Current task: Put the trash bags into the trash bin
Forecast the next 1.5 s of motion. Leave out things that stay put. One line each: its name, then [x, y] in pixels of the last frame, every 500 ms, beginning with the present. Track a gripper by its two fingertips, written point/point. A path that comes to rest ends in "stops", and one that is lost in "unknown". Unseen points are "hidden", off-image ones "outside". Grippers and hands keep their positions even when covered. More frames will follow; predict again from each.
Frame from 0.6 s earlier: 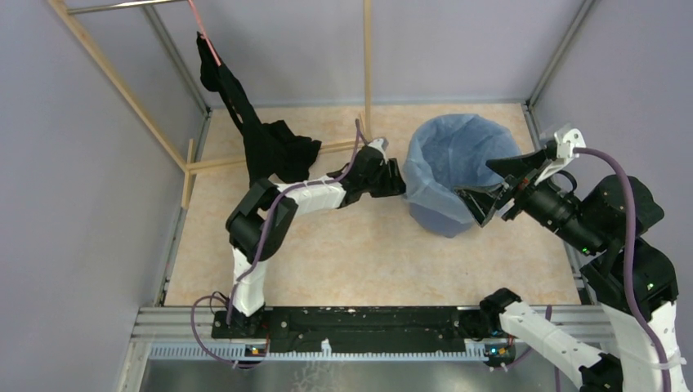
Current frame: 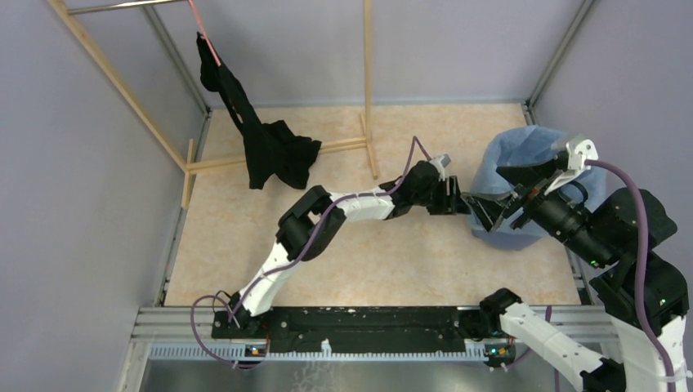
robot's left gripper: [455, 211]/[469, 210] [393, 179]/[416, 183] [245, 112]/[284, 128] [200, 133]/[242, 146]
robot's right gripper: [462, 189]/[494, 167] [460, 180]/[493, 162] [453, 163]/[487, 149] [460, 150]/[496, 138]

